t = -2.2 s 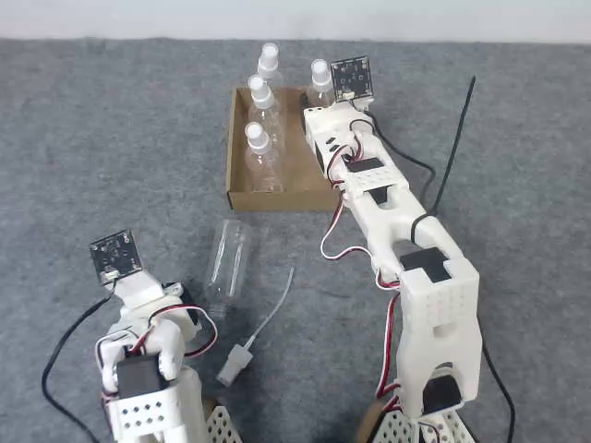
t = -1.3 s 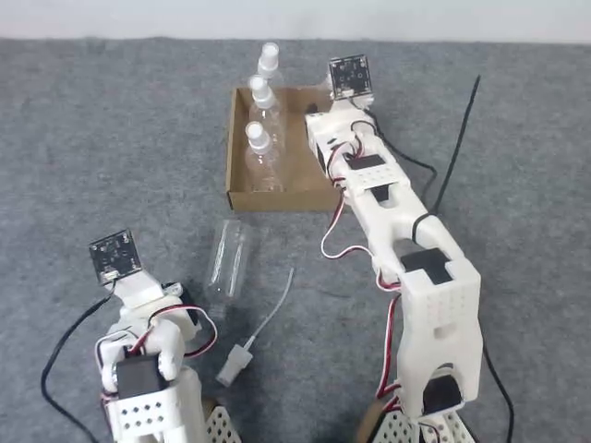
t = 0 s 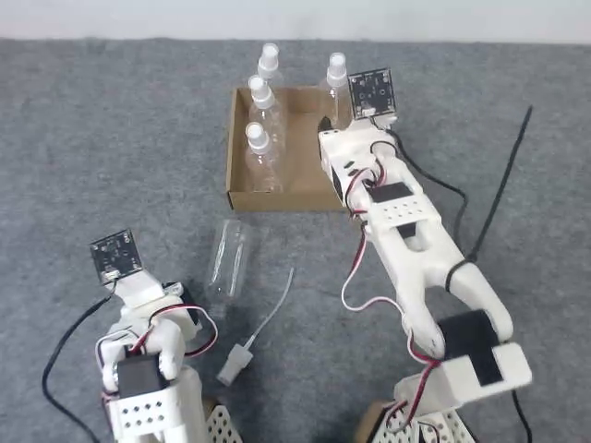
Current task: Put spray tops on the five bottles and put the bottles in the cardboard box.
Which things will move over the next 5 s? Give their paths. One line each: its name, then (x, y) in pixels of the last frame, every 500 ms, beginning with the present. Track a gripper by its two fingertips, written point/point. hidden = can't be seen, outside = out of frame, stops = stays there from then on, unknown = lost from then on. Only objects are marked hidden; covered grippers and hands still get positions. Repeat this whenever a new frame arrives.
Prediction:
right gripper: (325, 118)/(368, 112) (321, 138)/(365, 130) (317, 149)/(360, 139) (294, 168)/(336, 153) (266, 188)/(306, 169) (240, 205)/(279, 183) (224, 212)/(264, 193) (211, 242)/(253, 231) (211, 249)/(252, 240) (209, 253)/(249, 248) (212, 253)/(249, 250)

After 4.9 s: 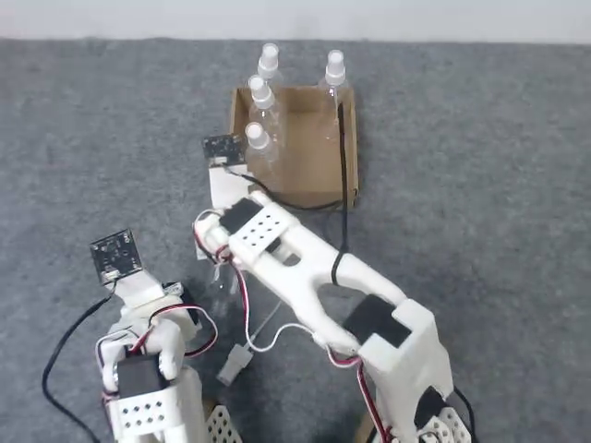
clear bottle without top: (226, 268) (235, 267) (235, 266) (238, 265) (241, 264) (254, 259) (269, 258) (297, 271) (339, 283) (345, 293) (352, 290)
right gripper: (211, 253)/(248, 250) (217, 251)/(250, 248) (217, 249)/(249, 246) (219, 247)/(251, 243) (220, 244)/(254, 240) (235, 236)/(269, 233) (250, 234)/(285, 232) (278, 246)/(314, 246) (321, 257)/(357, 259) (334, 265)/(369, 275) (352, 264)/(379, 287)

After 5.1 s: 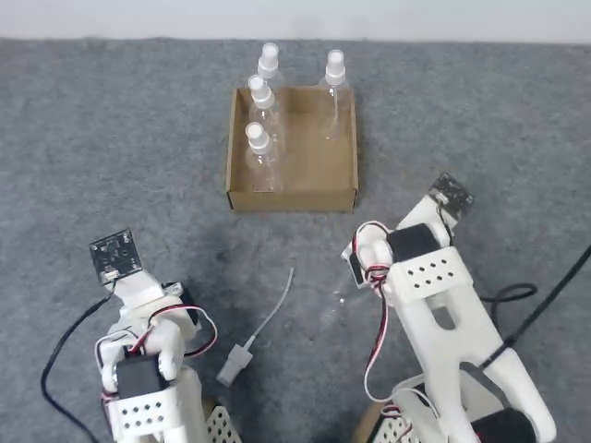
right gripper: (356, 264)/(380, 290) (360, 263)/(381, 291) (363, 262)/(381, 292) (364, 258)/(382, 291) (365, 250)/(387, 286) (360, 249)/(390, 275) (354, 254)/(393, 267) (354, 264)/(393, 259) (356, 273)/(392, 252) (352, 281)/(377, 250) (348, 292)/(360, 253)

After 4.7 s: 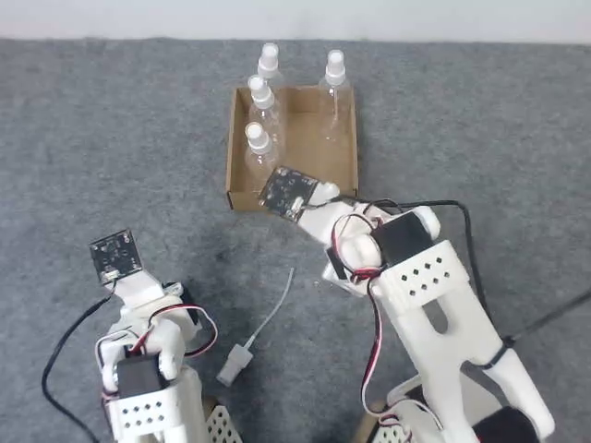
right gripper: (349, 286)/(368, 249) (347, 295)/(355, 256) (345, 302)/(344, 261) (344, 301)/(340, 261) (342, 298)/(338, 261) (337, 292)/(339, 259) (331, 286)/(344, 256) (329, 285)/(345, 256) (327, 284)/(346, 257) stops

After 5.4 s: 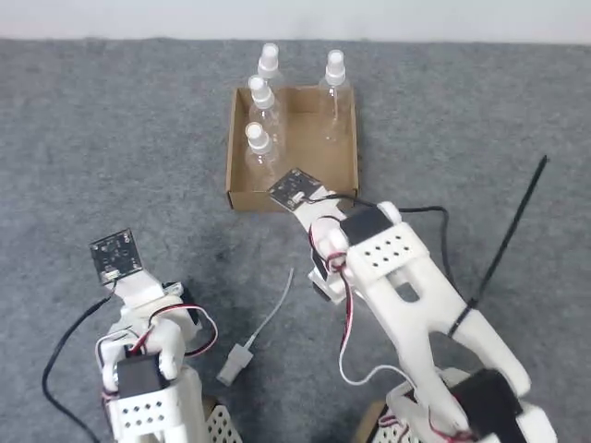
left gripper: (170, 292)/(183, 286) (173, 290)/(186, 285) (185, 287)/(199, 284) (190, 282)/(204, 281) (193, 278)/(206, 276) (201, 285)/(219, 289) (209, 293)/(231, 301) (217, 300)/(244, 314) (233, 316)/(261, 337) (239, 326)/(261, 343) (230, 321)/(247, 332)
right gripper: (328, 281)/(352, 258) (332, 278)/(357, 255) (337, 274)/(363, 252) (338, 273)/(364, 251) (339, 272)/(365, 250) (341, 269)/(368, 247) (344, 265)/(370, 243) (346, 261)/(373, 240) stops

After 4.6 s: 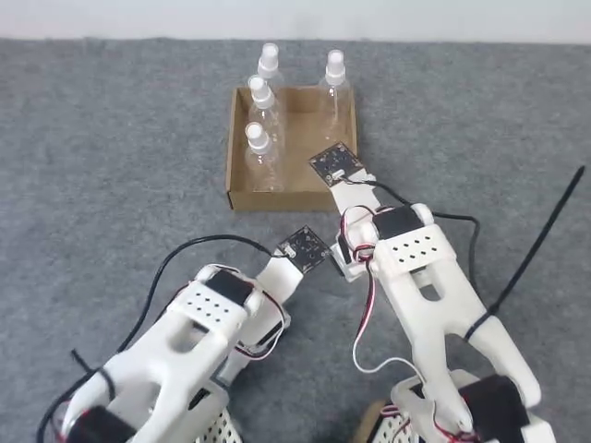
white spray top with tube: (251, 337) hidden hidden hidden hidden hidden (146, 275) hidden hidden hidden (99, 251)
left gripper: (240, 328)/(260, 343) (228, 319)/(243, 329) (214, 311)/(226, 316) (196, 299)/(208, 302) (177, 290)/(189, 291) (156, 283)/(168, 281) (135, 277)/(147, 272) (114, 271)/(126, 263) (97, 281)/(117, 273) (80, 290)/(109, 283) (63, 299)/(101, 293)

